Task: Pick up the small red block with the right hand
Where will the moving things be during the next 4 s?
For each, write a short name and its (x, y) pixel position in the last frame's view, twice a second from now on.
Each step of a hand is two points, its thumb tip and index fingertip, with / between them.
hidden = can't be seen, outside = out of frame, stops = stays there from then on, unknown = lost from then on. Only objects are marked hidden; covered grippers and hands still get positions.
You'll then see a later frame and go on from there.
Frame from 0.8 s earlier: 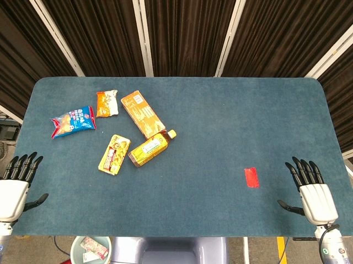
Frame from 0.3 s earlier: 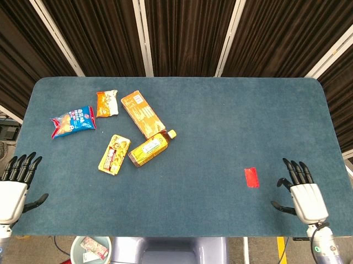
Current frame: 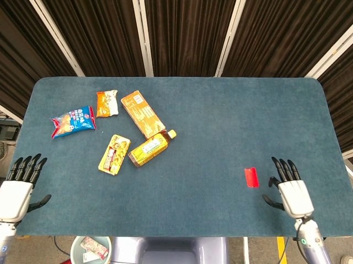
small flat red piece: (252, 178) (252, 178) (252, 178) (252, 178) (251, 177) (251, 175) (250, 166) (247, 157) (243, 152)
left hand: (51, 195)/(46, 158) (52, 194)/(48, 157) (51, 192)/(46, 155) stops
right hand: (263, 196)/(270, 186) (255, 195)/(260, 186) (253, 192)/(258, 183) (252, 188)/(258, 181) (252, 186)/(256, 181) (252, 182)/(255, 180) (252, 170)/(254, 168) (250, 157)/(253, 156) (249, 152)/(253, 151)

